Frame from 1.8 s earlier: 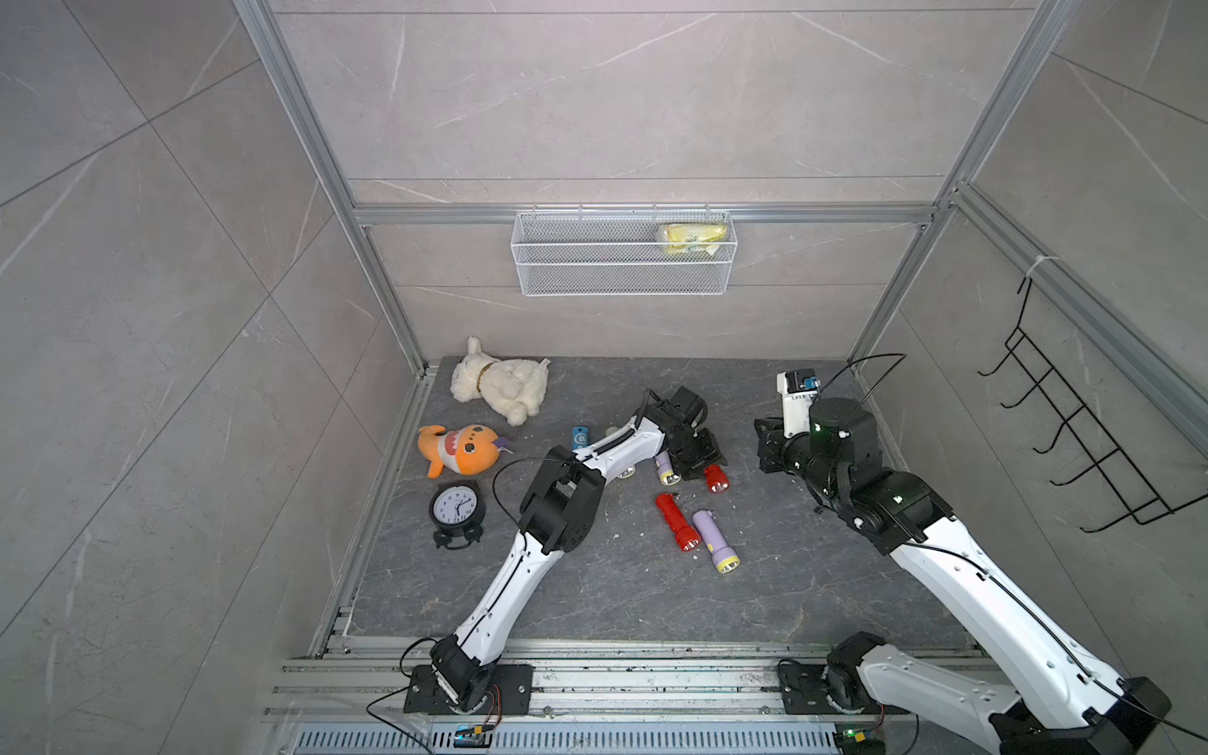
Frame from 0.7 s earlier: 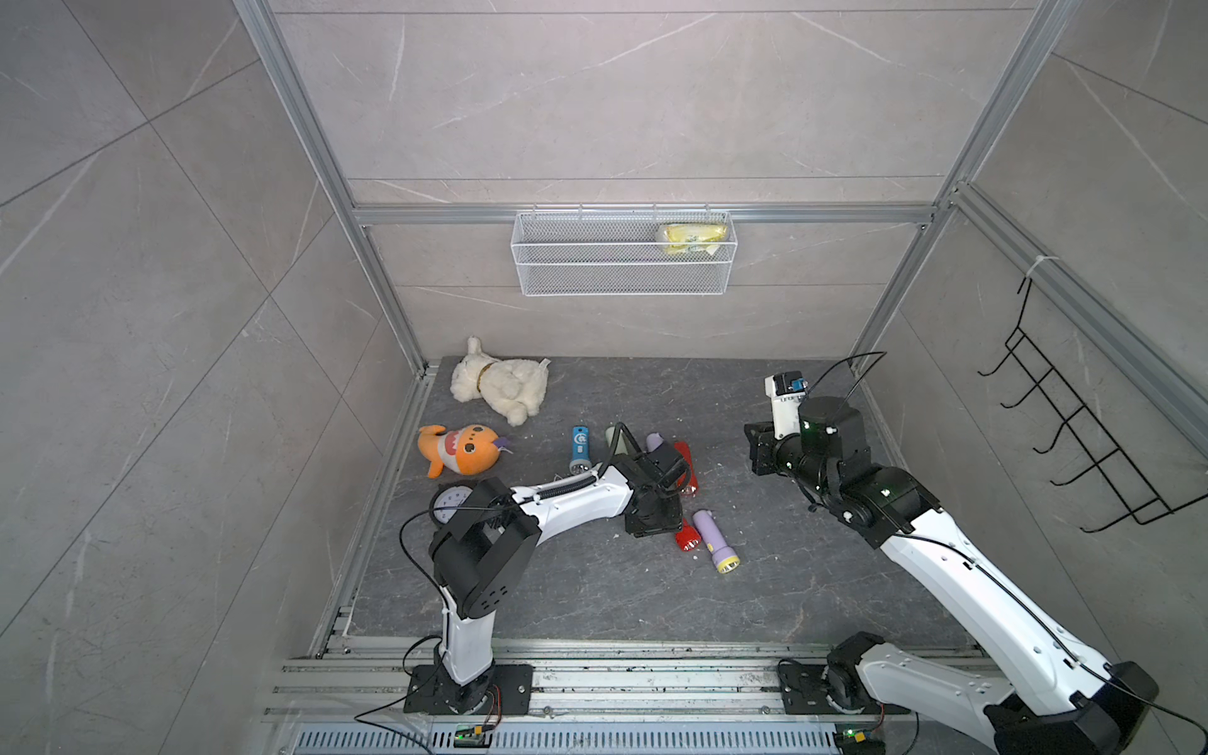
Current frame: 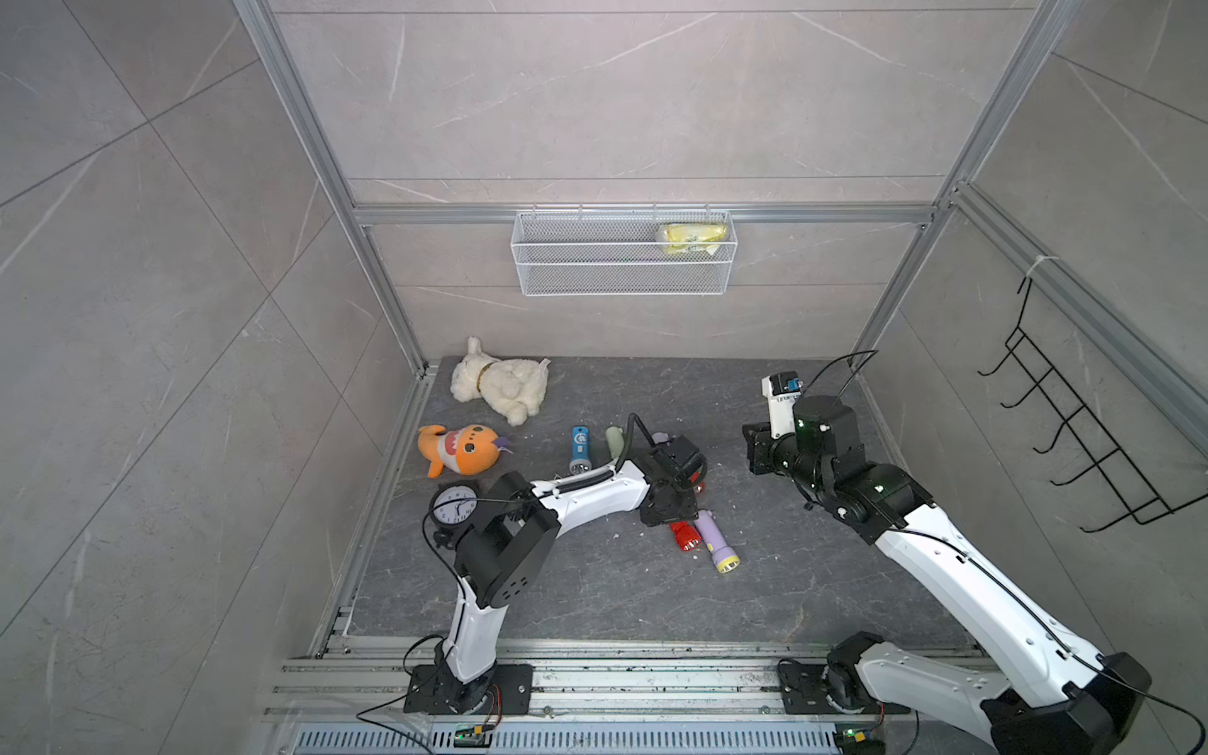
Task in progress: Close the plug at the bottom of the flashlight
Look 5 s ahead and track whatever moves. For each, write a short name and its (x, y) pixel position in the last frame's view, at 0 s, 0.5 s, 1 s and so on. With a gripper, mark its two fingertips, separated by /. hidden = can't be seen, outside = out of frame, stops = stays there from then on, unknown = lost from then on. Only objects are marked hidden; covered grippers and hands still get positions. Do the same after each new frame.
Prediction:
red flashlight: (676, 521) (664, 532) (655, 542) (655, 541) (652, 540) (652, 537) (655, 524) (654, 515) (641, 523) (634, 523) (630, 525)
robot's left gripper: (667, 518)/(692, 514) (665, 532)/(686, 530) (642, 543)/(672, 548) (648, 533)/(663, 537) (642, 535)/(666, 542) (645, 535)/(660, 540) (643, 528)/(657, 535) (654, 500)/(662, 516) (646, 520)/(647, 541) (641, 514)/(642, 534) (638, 517)/(637, 537)
robot's right gripper: (744, 428)/(754, 426) (744, 428)/(755, 426) (744, 427)/(755, 426) (746, 427)/(757, 425) (745, 427)/(756, 426) (745, 427)/(757, 426) (744, 428)/(756, 426) (698, 431)/(708, 425) (677, 433)/(672, 423) (667, 451)/(664, 438) (648, 500)/(646, 483)

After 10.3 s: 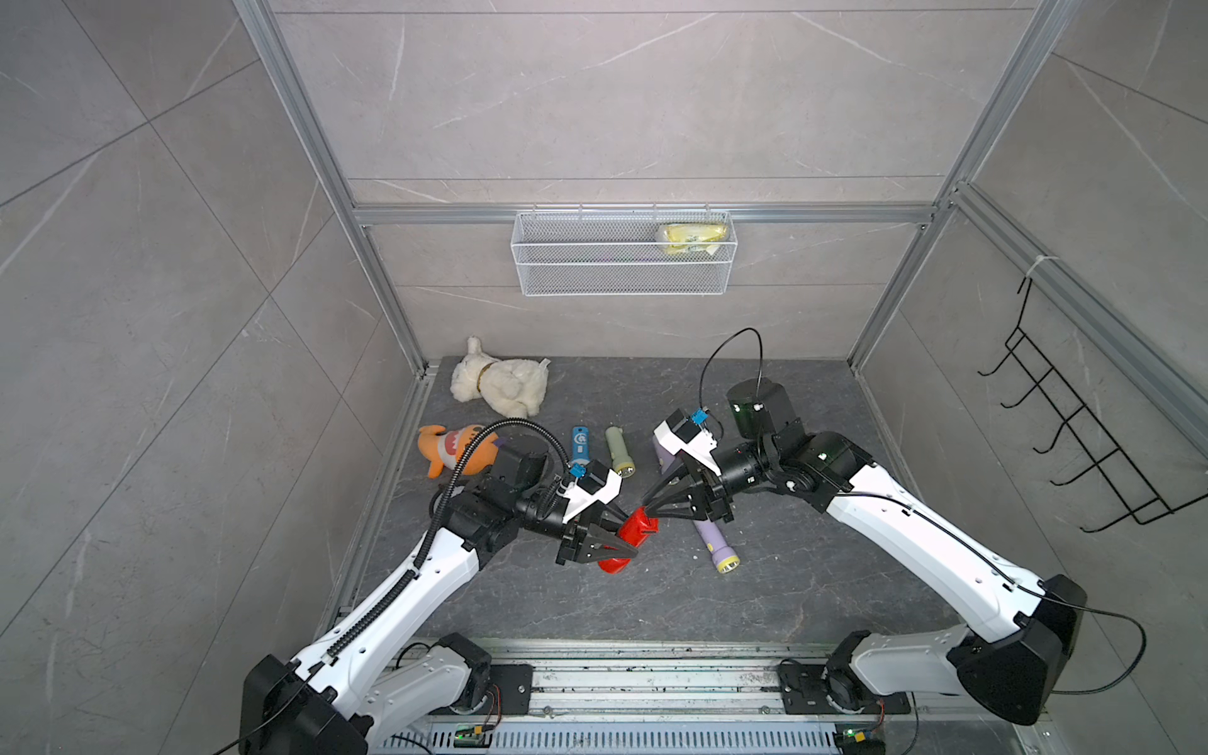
red flashlight: (627, 538) (627, 538) (619, 517) (555, 519) (553, 550) (571, 528) (576, 527) (576, 527) hidden (576, 527) (576, 527)
robot's left gripper: (638, 530)/(635, 550) (637, 531)/(634, 551) (624, 505)/(628, 523) (549, 514)/(565, 511) (544, 553)/(560, 546) (563, 529)/(587, 522) (554, 517)/(602, 509) (636, 501)/(683, 500) (698, 526)/(740, 519) (693, 540)/(735, 539) (694, 540)/(722, 542)
robot's right gripper: (646, 513)/(643, 505) (651, 500)/(647, 491) (653, 476)/(653, 467) (681, 456)/(687, 448) (686, 464)/(692, 457) (690, 469)/(697, 463) (694, 467)/(701, 461) (769, 443)/(782, 439) (792, 451)/(804, 449) (801, 458)/(815, 456) (802, 459)/(816, 457)

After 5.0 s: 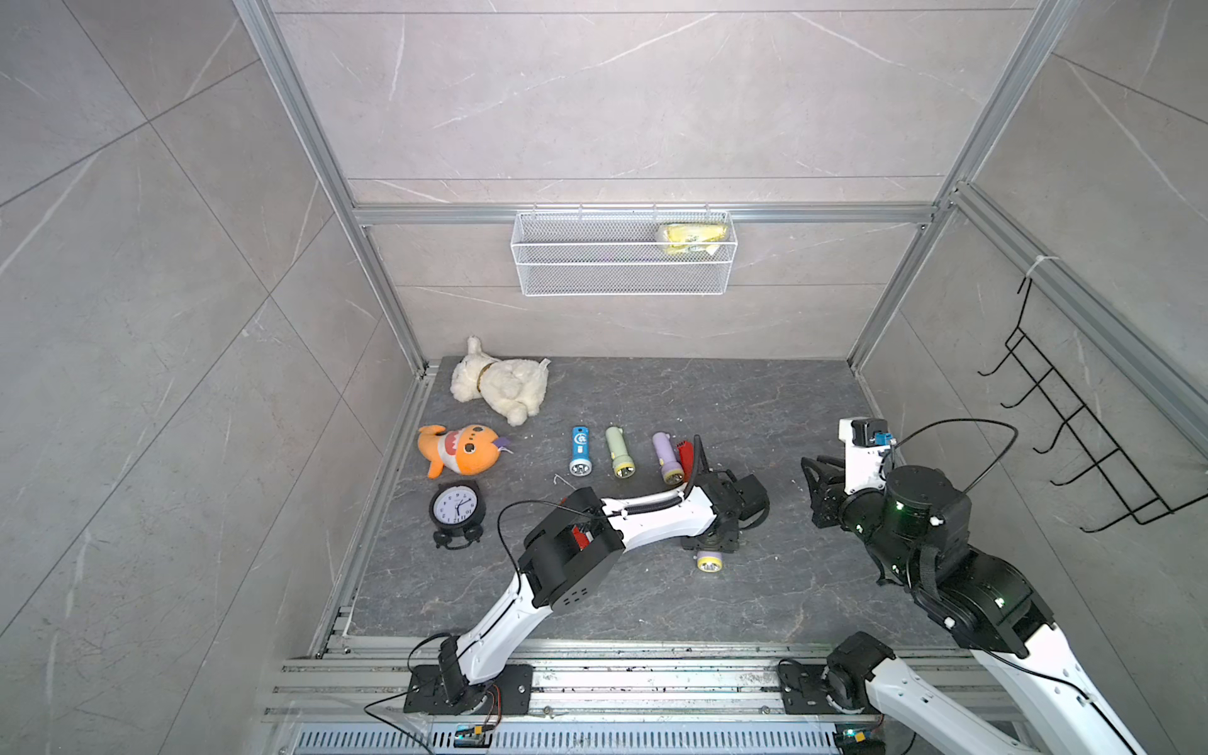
purple flashlight: (712, 540) (696, 541) (663, 528) (639, 502) (642, 530) (640, 532) (638, 532) (635, 534) stops
robot's left gripper: (695, 541)/(719, 543) (693, 546)/(710, 549) (664, 517)/(679, 529) (650, 498)/(657, 517) (651, 523)/(654, 545) (649, 524)/(651, 546) (644, 525)/(647, 546) (644, 527)/(646, 549) (642, 530)/(644, 551) stops
robot's right gripper: (802, 459)/(816, 457) (792, 459)/(806, 457) (757, 452)/(769, 450) (676, 461)/(684, 452) (665, 470)/(665, 455) (660, 501)/(658, 482) (660, 516)/(657, 498) (659, 521)/(656, 504) (655, 521)/(652, 508) stops

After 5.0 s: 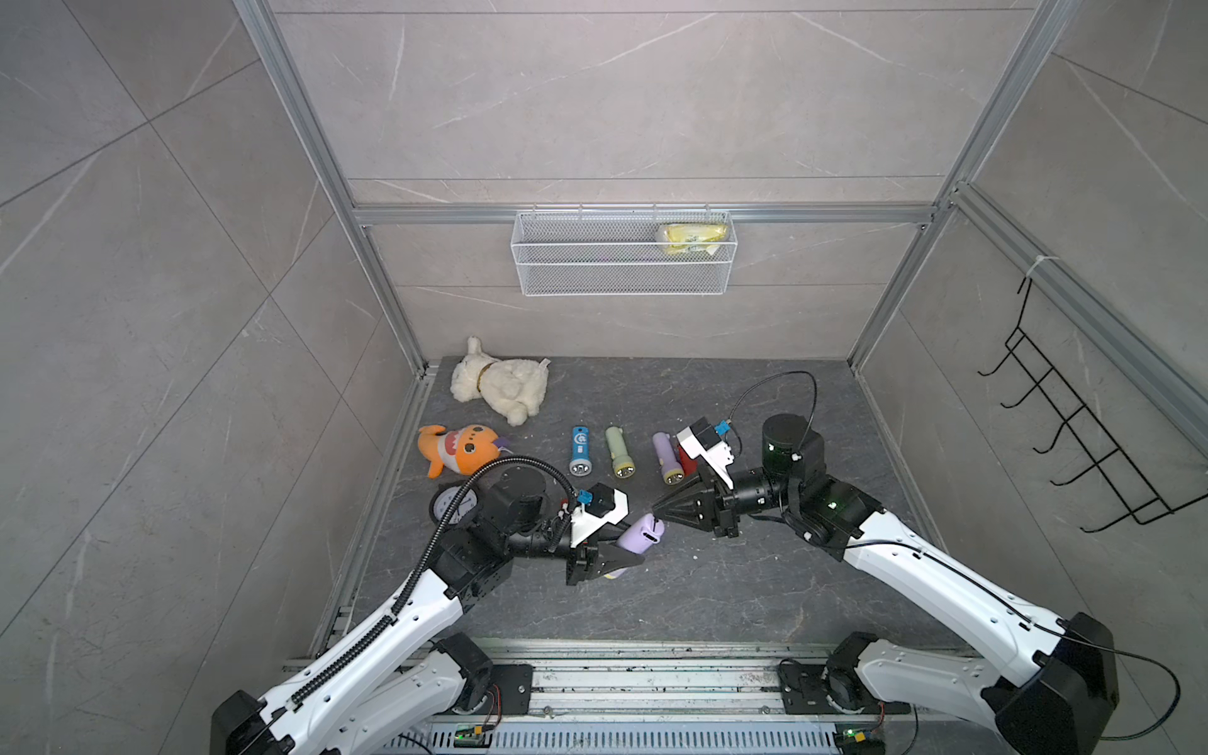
robot's left gripper: (640, 536)/(642, 559) (641, 538)/(642, 560) (641, 535)/(643, 558) (641, 535)/(643, 558) (641, 535)/(642, 558) (639, 534)/(640, 558) (621, 492)/(635, 499) (610, 537)/(626, 532) (621, 526)/(651, 516) (592, 505)/(639, 495) (469, 430)/(525, 428)
robot's right gripper: (653, 513)/(652, 509) (657, 518)/(655, 506) (663, 528)/(658, 513) (653, 520)/(648, 508) (652, 518)/(649, 511) (663, 503)/(659, 489) (703, 457)/(713, 447) (738, 462)/(754, 457) (741, 467)/(760, 462) (725, 464)/(771, 452) (717, 457)/(763, 437)

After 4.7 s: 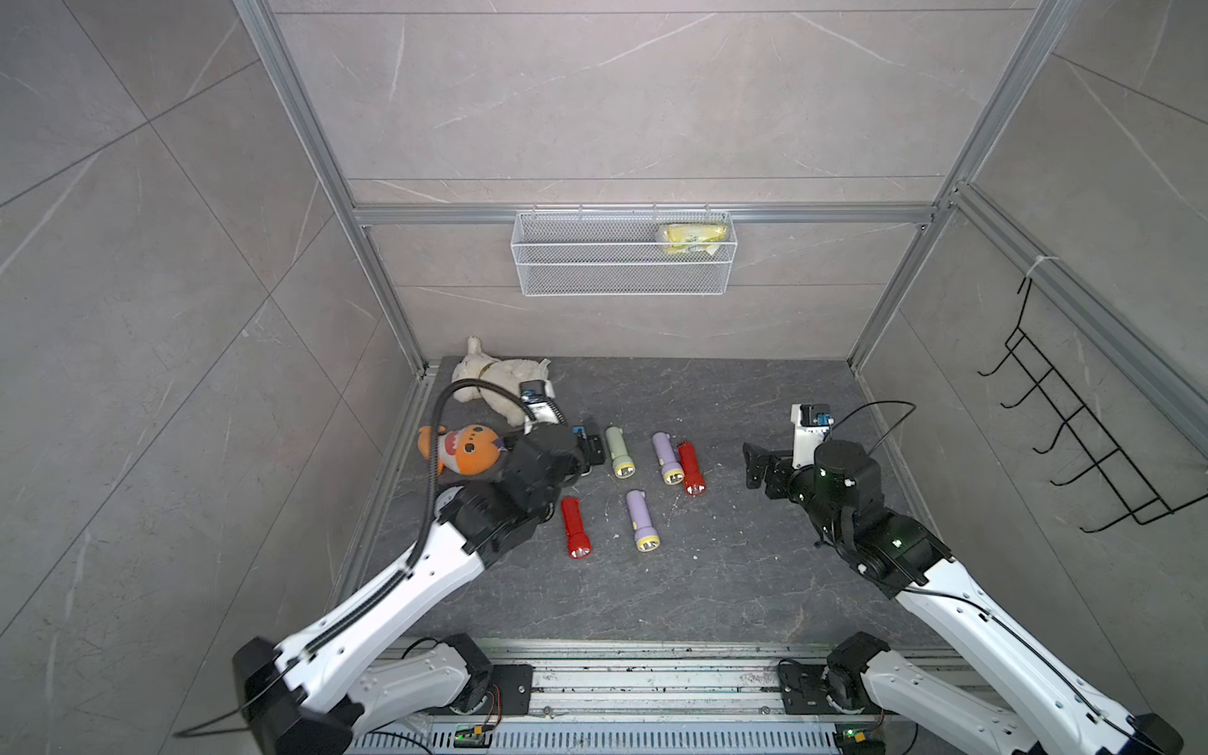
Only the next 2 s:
robot's left gripper: (537, 427)/(592, 420) (463, 459)/(511, 463) (462, 466)/(507, 467) stops
robot's right gripper: (745, 445)/(796, 442) (733, 473)/(778, 458) (752, 438)/(798, 429) (747, 466)/(791, 454) (757, 472)/(801, 468)

